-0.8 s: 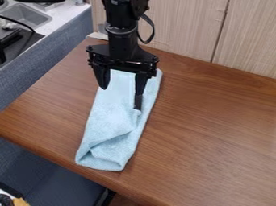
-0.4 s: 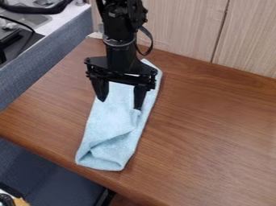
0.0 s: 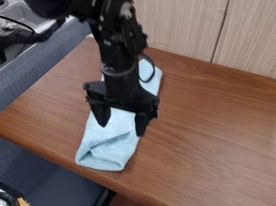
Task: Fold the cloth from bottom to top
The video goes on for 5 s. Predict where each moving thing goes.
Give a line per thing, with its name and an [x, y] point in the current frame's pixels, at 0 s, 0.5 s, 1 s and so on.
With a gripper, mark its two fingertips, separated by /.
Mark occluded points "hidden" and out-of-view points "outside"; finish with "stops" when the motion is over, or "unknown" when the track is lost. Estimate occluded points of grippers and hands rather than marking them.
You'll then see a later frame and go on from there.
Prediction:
light blue cloth: [119, 115] [119, 116] [118, 116] [116, 115] [119, 111] [123, 99] [127, 88] [126, 77] [124, 75] [121, 74] [112, 75]
black robot gripper: [103, 126]/[140, 136] [101, 157]/[136, 171] [98, 174]/[129, 188] [96, 171]/[118, 181] [107, 161]/[116, 165] [115, 124]/[123, 126] [122, 86]/[129, 87] [115, 74]/[120, 74] [114, 78]/[117, 78] [112, 82]/[117, 82] [100, 82]/[120, 81]

